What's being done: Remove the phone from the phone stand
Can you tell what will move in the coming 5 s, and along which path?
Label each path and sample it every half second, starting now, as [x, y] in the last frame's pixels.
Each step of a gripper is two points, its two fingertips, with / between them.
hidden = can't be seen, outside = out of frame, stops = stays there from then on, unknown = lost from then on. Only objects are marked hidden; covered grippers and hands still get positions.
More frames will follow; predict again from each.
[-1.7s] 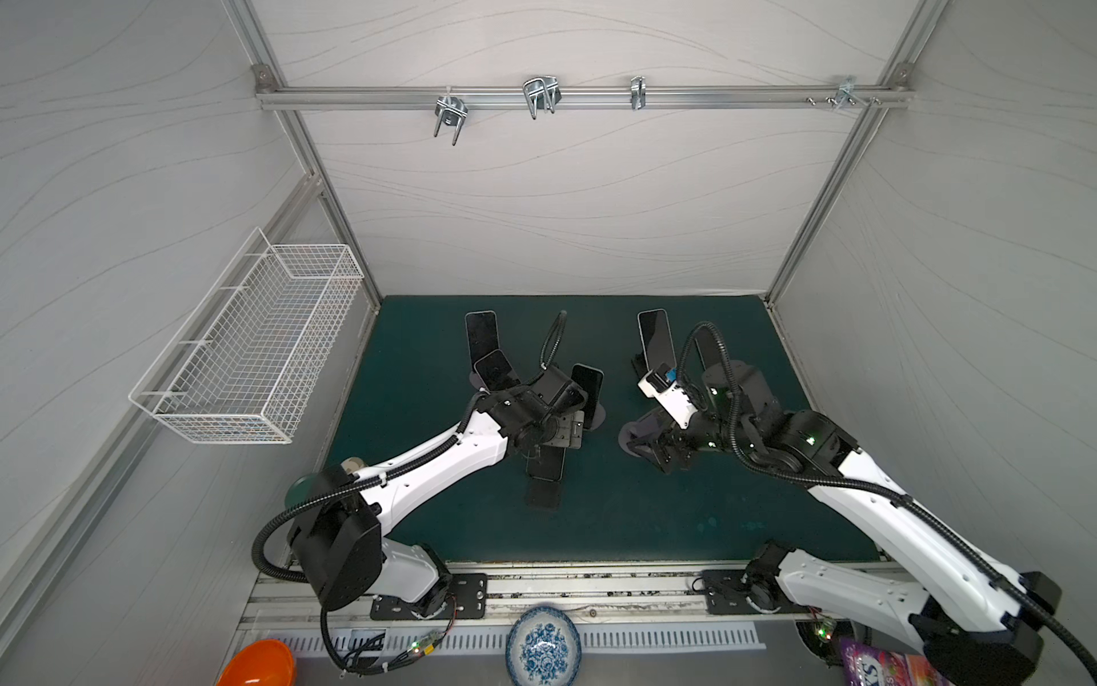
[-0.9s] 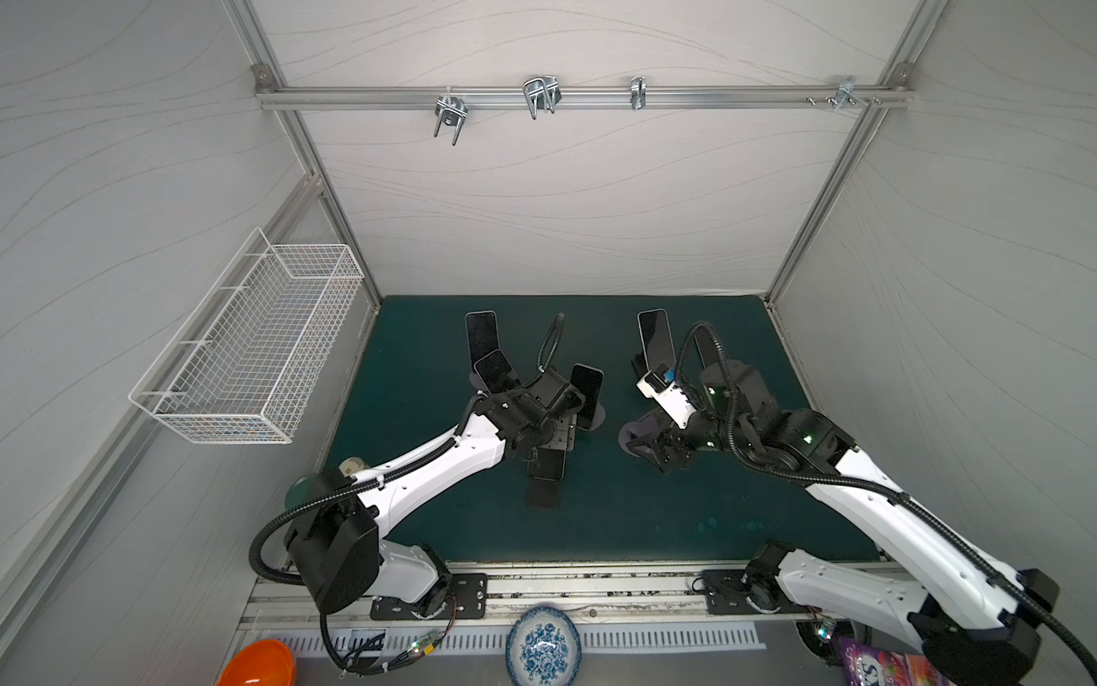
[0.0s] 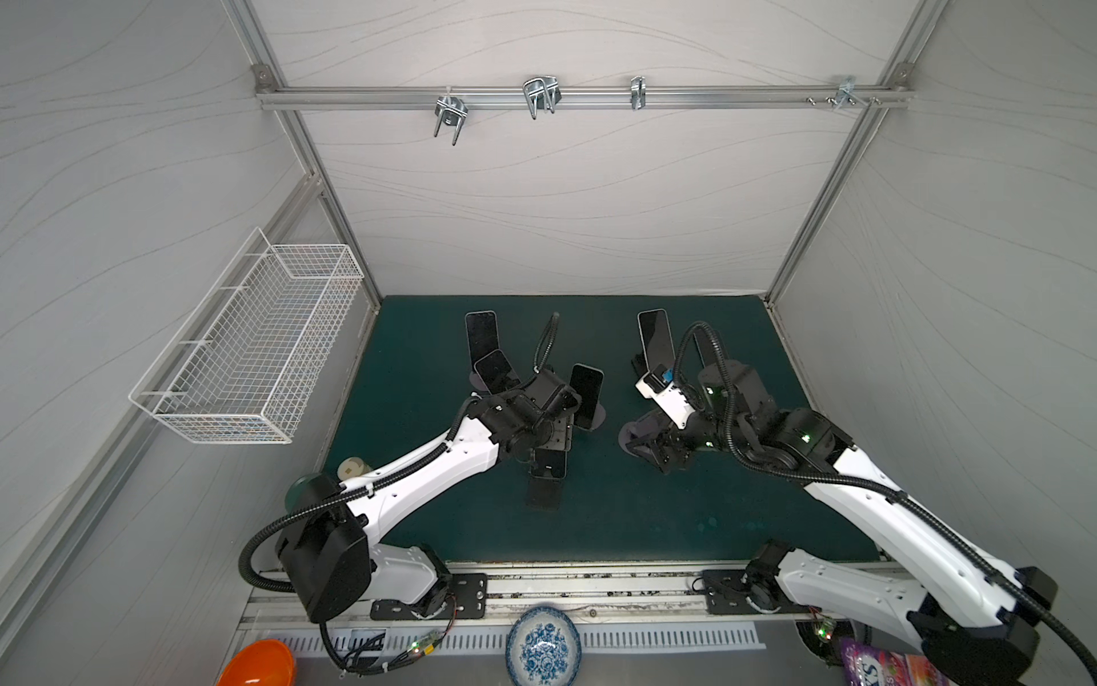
black smartphone: [550, 451] [549, 451] [544, 450] [534, 448] [505, 443] [470, 437] [450, 429] [437, 430] [432, 419] [434, 401] [436, 394]
left gripper: [533, 444]/[567, 446] [532, 443]/[566, 446] [527, 442]/[562, 445] [517, 441]/[553, 444] [488, 438]/[522, 438] [453, 432]/[487, 428] [433, 423]/[469, 420] [421, 421]/[455, 419] [415, 407]/[449, 405] [418, 385]/[453, 385] [421, 380]/[454, 380]
right gripper: [627, 446]/[663, 470] [626, 445]/[662, 470] [624, 443]/[659, 468] [621, 441]/[654, 464] [618, 439]/[649, 462] [613, 437]/[643, 459] [608, 432]/[639, 456] [603, 425]/[638, 447] stops

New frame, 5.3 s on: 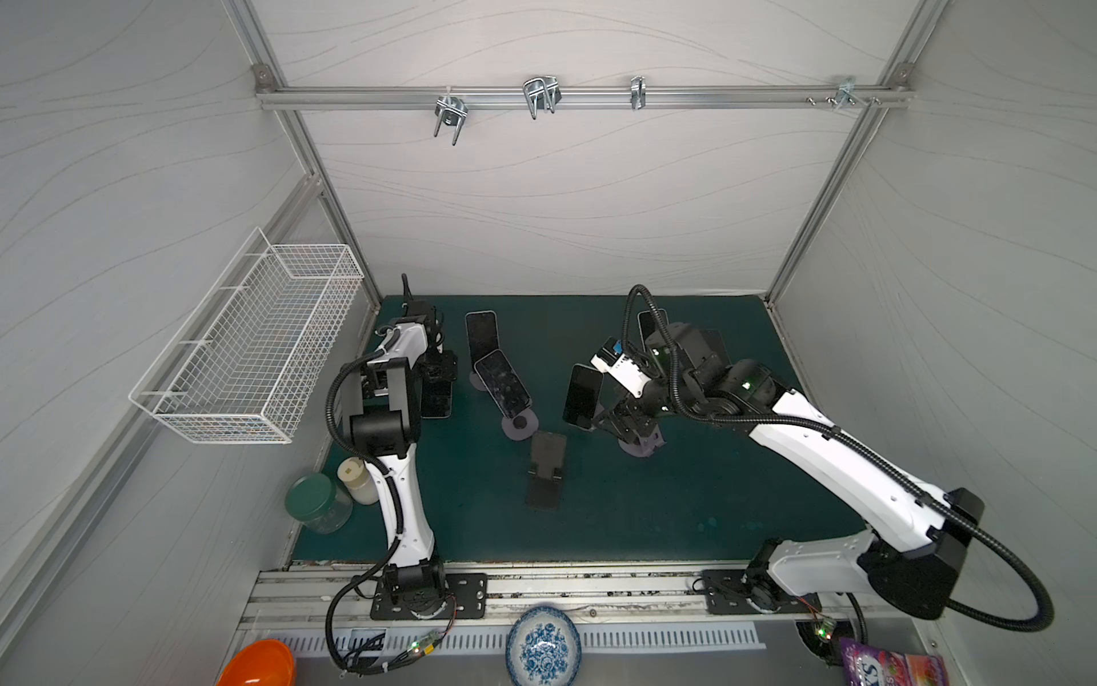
left gripper: [422, 379]/[454, 379] [422, 377]/[454, 377] [422, 377]/[454, 377] [420, 377]/[456, 377] [418, 377]/[458, 377] [418, 376]/[457, 376] [417, 368]/[455, 367] [413, 368]/[451, 366] [413, 379]/[449, 374] [441, 394]/[471, 382] [495, 417]/[524, 403]

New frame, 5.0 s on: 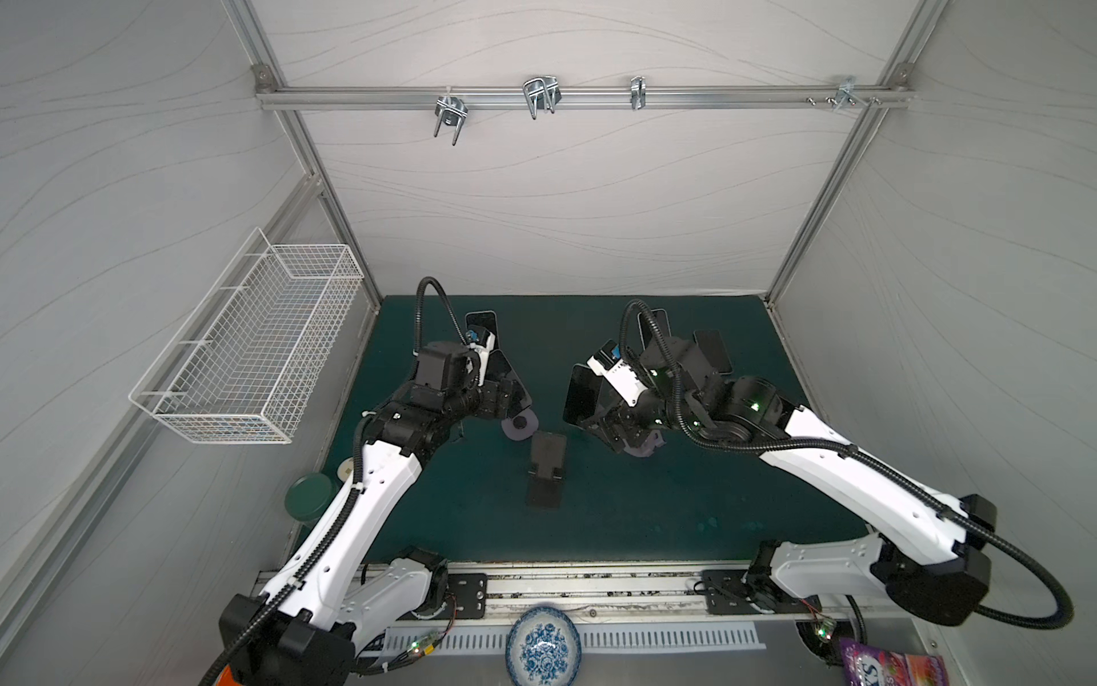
left gripper: [495, 417]/[524, 403] [521, 458]/[550, 446] [531, 477]/[562, 468] [529, 477]/[561, 471] [528, 475]/[563, 474] [528, 474]/[565, 475] [528, 472]/[567, 475] [528, 472]/[566, 473] [533, 472]/[572, 472] stops
right gripper: [583, 424]/[617, 449] [588, 415]/[621, 441] [592, 415]/[623, 442] [590, 423]/[619, 449] [591, 424]/[622, 450] [594, 425]/[627, 451] [595, 423]/[626, 448] [596, 425]/[629, 451] [603, 432]/[634, 457] stops

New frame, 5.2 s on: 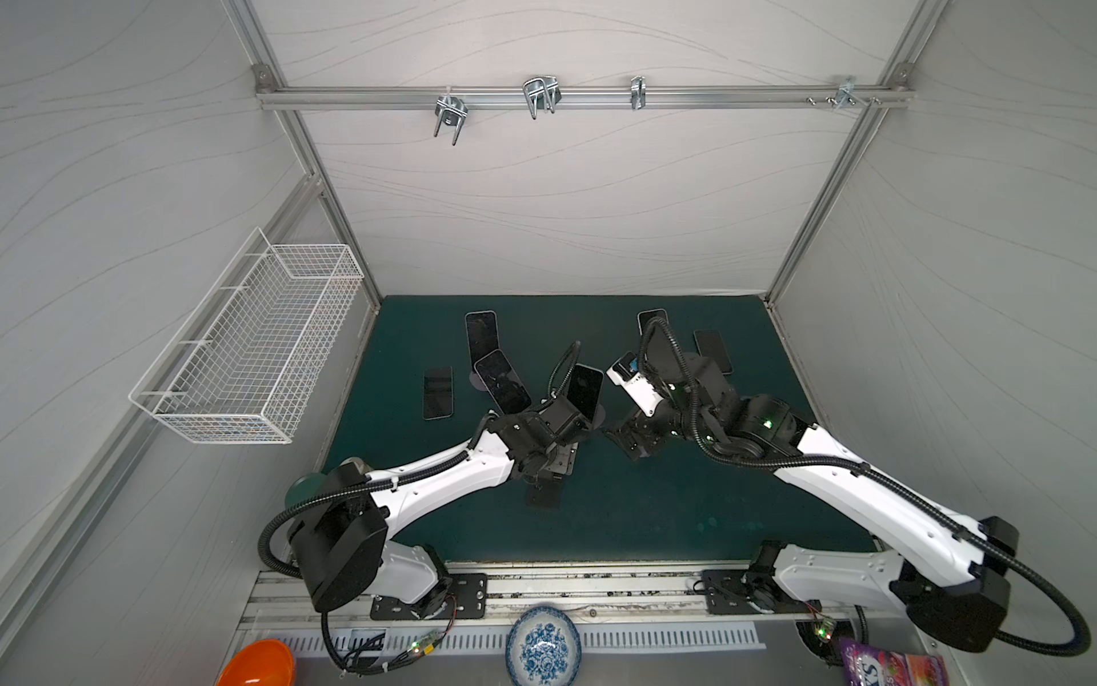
black folding phone stand: [547, 470] [535, 476] [497, 477] [452, 472] [438, 473] stops
left gripper: [537, 468]/[567, 473] [522, 473]/[552, 477] [482, 477]/[513, 477] [438, 470]/[469, 462] [424, 468]/[457, 459] [420, 467]/[456, 457] [420, 461]/[457, 449] [420, 444]/[456, 432] [432, 425]/[465, 412] [466, 401]/[493, 384] [503, 387]/[527, 365]
right gripper: [605, 432]/[636, 458] [599, 433]/[630, 458] [594, 434]/[625, 460] [591, 433]/[622, 459] [591, 431]/[622, 457] [591, 430]/[622, 456] [591, 419]/[621, 445] [591, 379]/[616, 403] [605, 338]/[625, 363] [633, 313]/[647, 341] [640, 306]/[652, 334]

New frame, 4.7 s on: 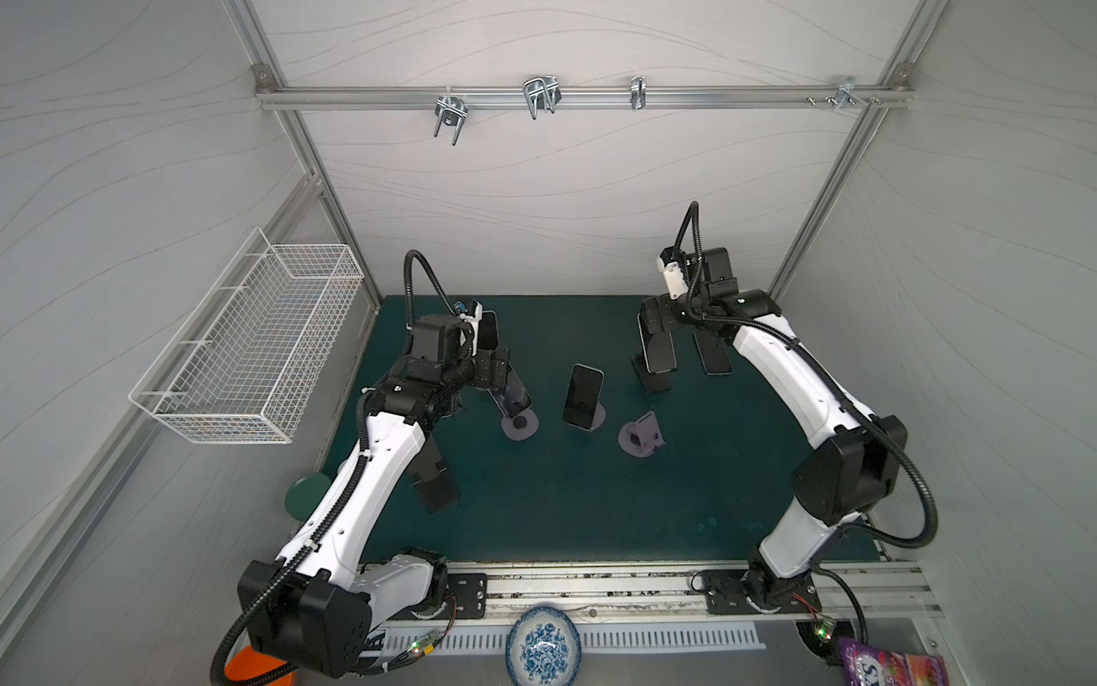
left gripper: [485, 389]/[509, 374] [519, 386]/[543, 357] [522, 403]/[549, 372] [524, 407]/[552, 376] stops
right gripper: [641, 307]/[653, 334] [639, 305]/[651, 333] [642, 310]/[657, 334] [642, 311]/[660, 334] [640, 313]/[662, 334] [638, 315]/[664, 333] [636, 320]/[666, 333] [633, 324]/[668, 333] stops

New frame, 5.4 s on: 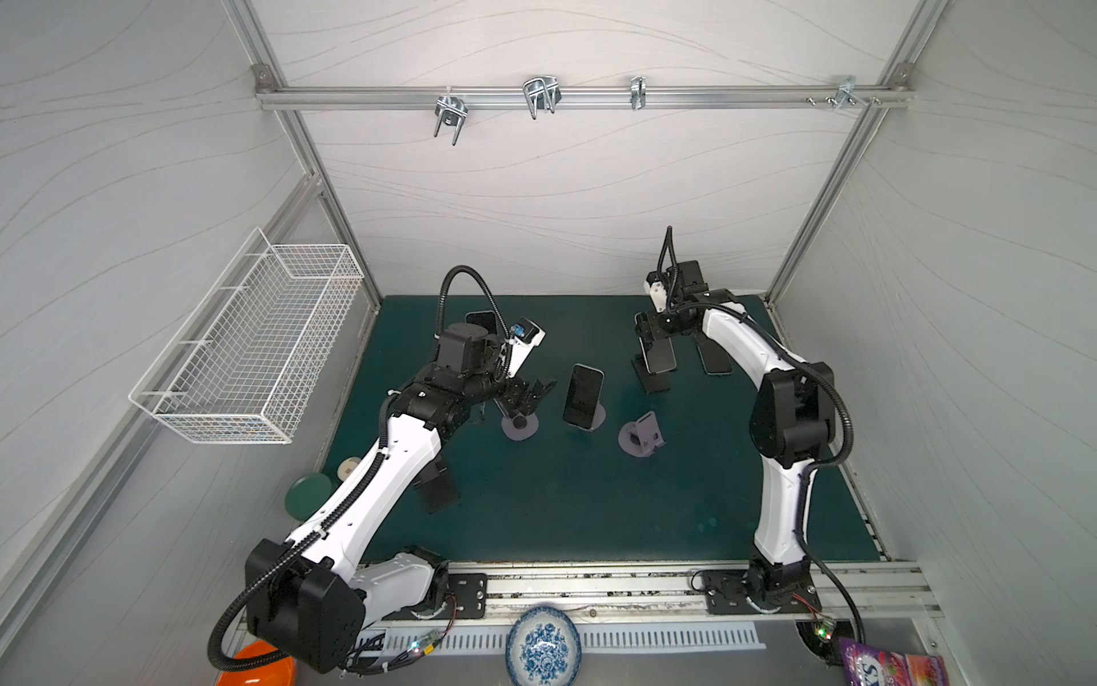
silver-edged smartphone: [656, 341] [656, 340] [660, 339] [672, 336] [703, 345] [743, 362] [767, 372] [773, 382] stops
left gripper: [526, 413]/[555, 382] [527, 414]/[556, 383] [533, 417]/[562, 387] [551, 422]/[580, 396] [573, 430]/[606, 407] [592, 425]/[624, 401] [596, 419]/[627, 394] [591, 416]/[622, 391] [583, 411]/[615, 389] stops
right gripper: [638, 331]/[670, 329] [638, 330]/[671, 328] [643, 328]/[675, 327] [655, 324]/[688, 324] [687, 331]/[719, 332] [729, 346]/[760, 350] [754, 354]/[786, 360] [762, 363]/[793, 370] stops

